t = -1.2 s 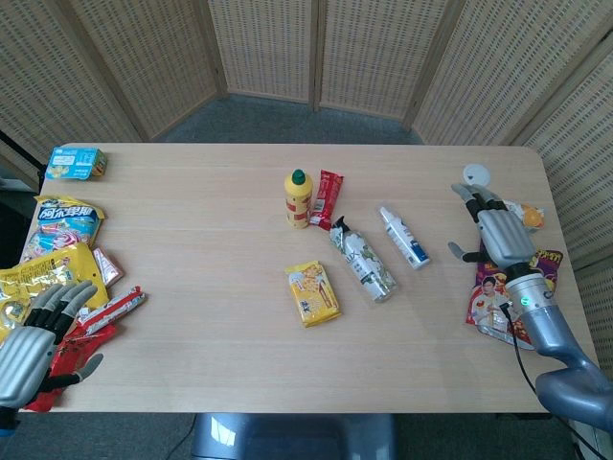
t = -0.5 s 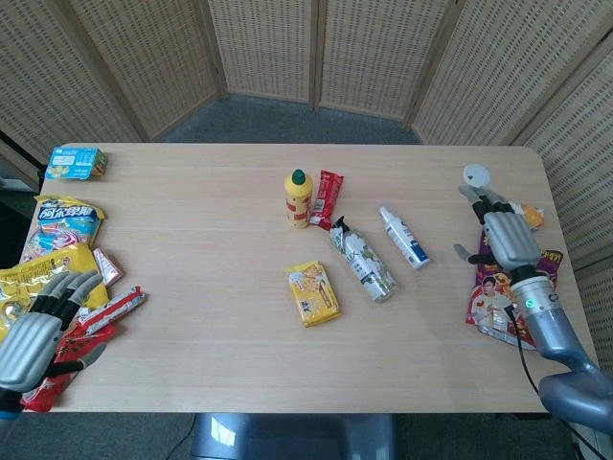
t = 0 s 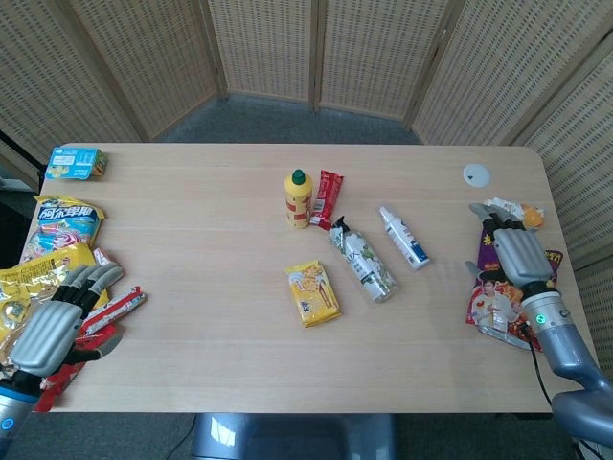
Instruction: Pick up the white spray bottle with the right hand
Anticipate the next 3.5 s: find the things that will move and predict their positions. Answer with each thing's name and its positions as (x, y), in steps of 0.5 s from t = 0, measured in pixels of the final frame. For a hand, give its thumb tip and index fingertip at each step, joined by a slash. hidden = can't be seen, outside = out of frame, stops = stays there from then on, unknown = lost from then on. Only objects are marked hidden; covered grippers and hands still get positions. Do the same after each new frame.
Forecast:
white spray bottle with blue label: (405, 239) (405, 239) (402, 238) (402, 237) (404, 236) (407, 234) (413, 229) (431, 217)
left robot hand: (121, 335)/(122, 269) (129, 335)/(131, 269) (125, 335)/(127, 270) (122, 336)/(124, 270) (122, 336)/(124, 270) (121, 337)/(123, 271) (120, 338)/(121, 272) (114, 345)/(113, 279)
right robot hand: (467, 263)/(470, 206) (420, 272)/(416, 221) (400, 266)/(395, 219) (405, 262)/(403, 217) (415, 260)/(413, 223) (420, 255)/(419, 226) (426, 246)/(426, 220) (439, 228)/(442, 203)

